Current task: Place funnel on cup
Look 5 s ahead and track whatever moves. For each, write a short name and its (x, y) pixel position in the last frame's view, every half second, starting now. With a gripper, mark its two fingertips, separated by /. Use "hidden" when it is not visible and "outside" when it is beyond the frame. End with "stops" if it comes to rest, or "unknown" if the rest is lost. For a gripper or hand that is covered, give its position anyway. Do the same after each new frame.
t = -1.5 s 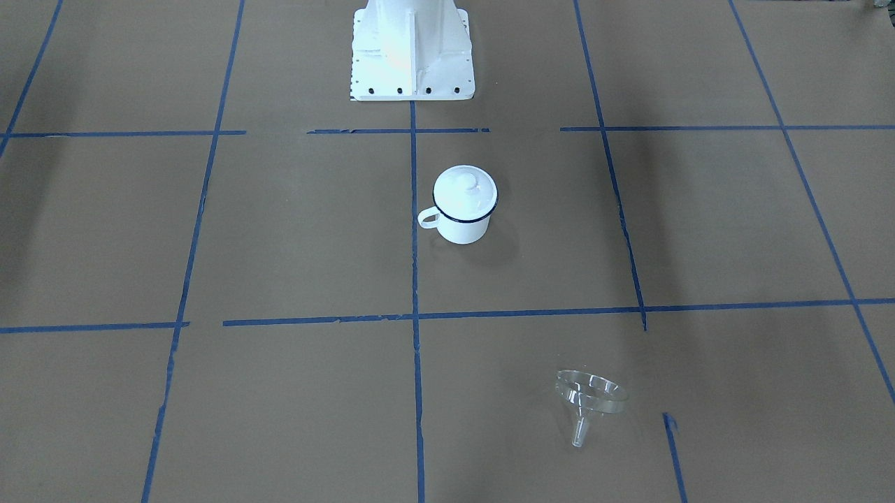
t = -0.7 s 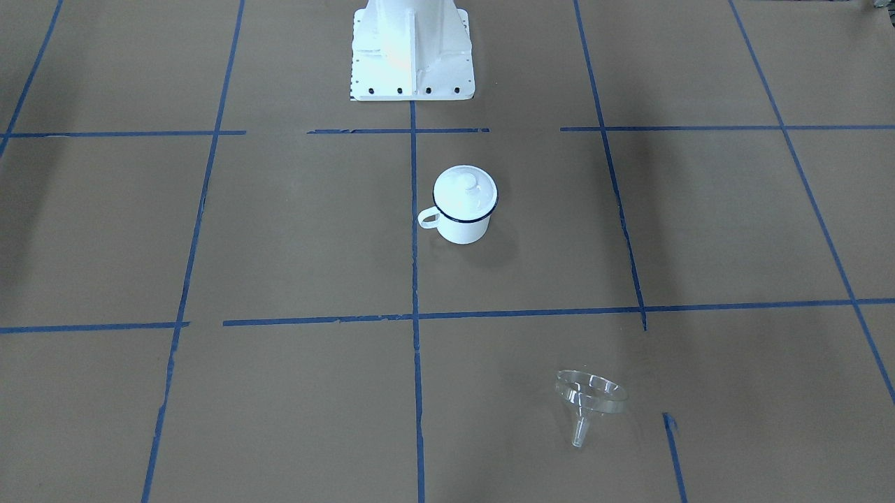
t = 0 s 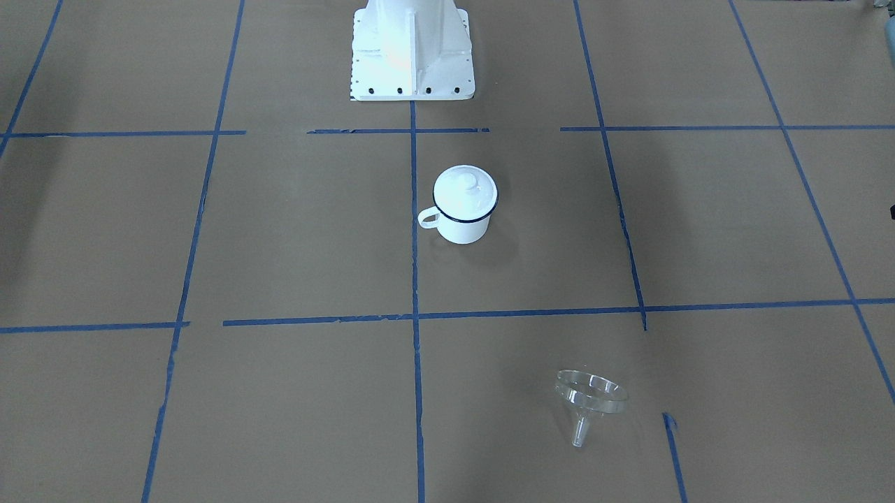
robot's left gripper: outside (839, 251)/(767, 229) (636, 218)/(577, 200) (527, 186)/(470, 182) (506, 177)/(451, 181) (500, 179)/(448, 184) (496, 179)/(445, 184) (492, 180)/(440, 184) (491, 187)/(441, 190) stops

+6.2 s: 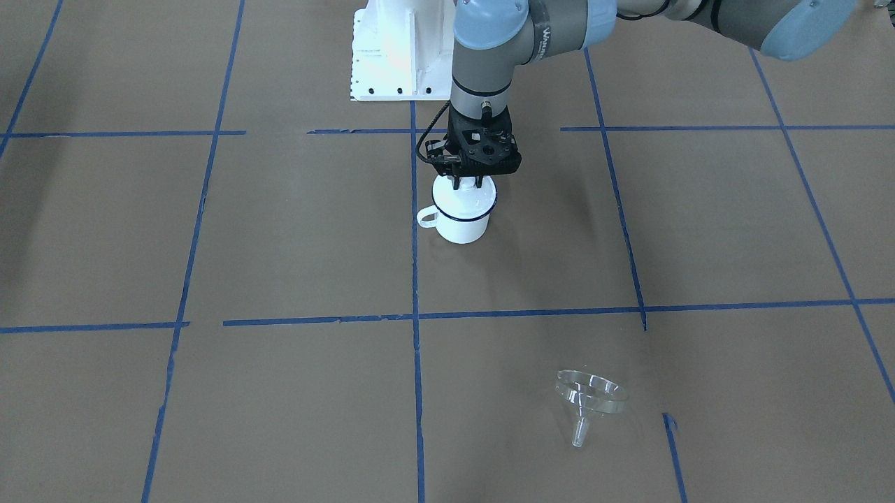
white round lid with knob: (464, 189) (505, 180) (546, 171) (559, 206) (562, 219) (562, 225) stops
robot's left gripper: (477, 186)/(457, 187) (489, 163)/(468, 164) (560, 162)/(538, 161) (577, 197)/(558, 197) (579, 221)/(561, 221) (578, 224)/(559, 224) (573, 221)/(554, 221) (579, 211)/(536, 211) (571, 217)/(531, 231) (558, 272)/(553, 293) (591, 332)/(600, 357)

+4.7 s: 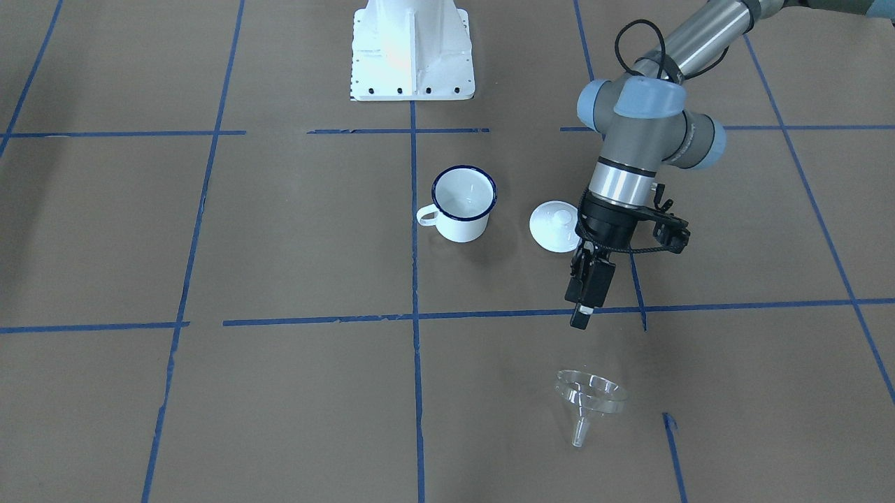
clear funnel: (589, 400) (589, 400) (589, 400) (589, 400) (589, 400) (584, 396) (566, 383) (547, 353) (523, 263) (503, 208) (487, 193)
robot's left gripper: (571, 303)/(575, 326) (594, 350)/(604, 376) (598, 380)/(610, 405) (600, 392)/(611, 416) (602, 397)/(612, 418) (602, 404)/(607, 415) (599, 408)/(599, 409) (557, 353)/(557, 354) (525, 255)/(524, 256) (482, 187)/(480, 188) (466, 158)/(464, 160)

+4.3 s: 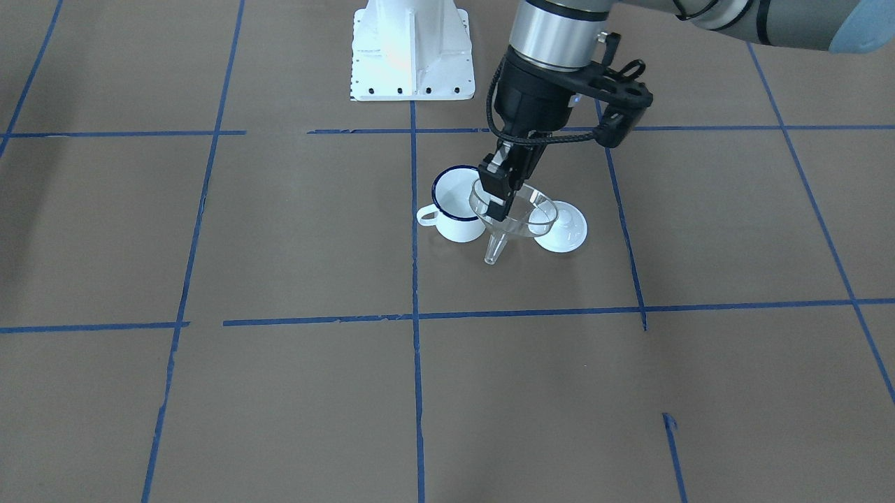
clear funnel: (510, 215) (494, 200) (478, 184) stops
robot's left gripper: (499, 218)/(498, 219) (471, 161)/(469, 162) (452, 168)/(451, 169) (445, 202)/(443, 202) (447, 198)/(445, 199) (441, 190)/(439, 191) (440, 190)/(438, 191) (449, 195)/(447, 195) (447, 196)/(438, 200) (481, 183)/(432, 199) (605, 185)/(546, 185)

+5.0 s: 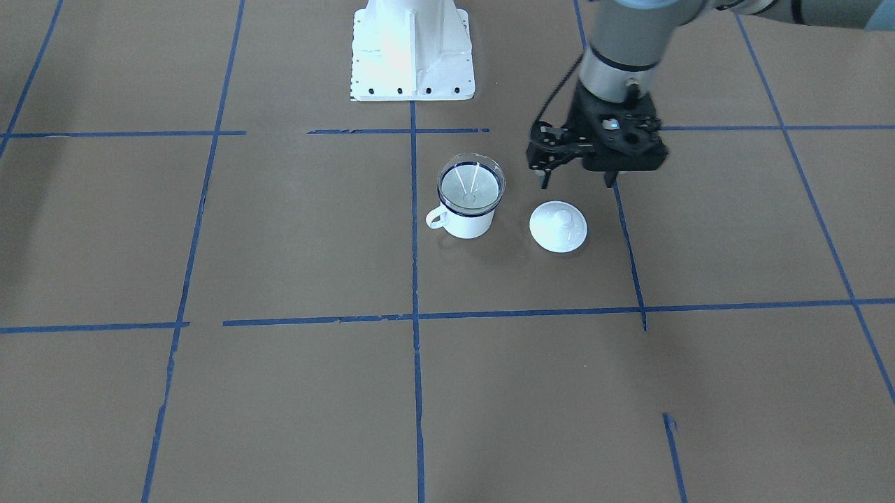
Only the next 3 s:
robot's left gripper: (608, 185)/(548, 185) (836, 208)/(772, 196) outside outside stops

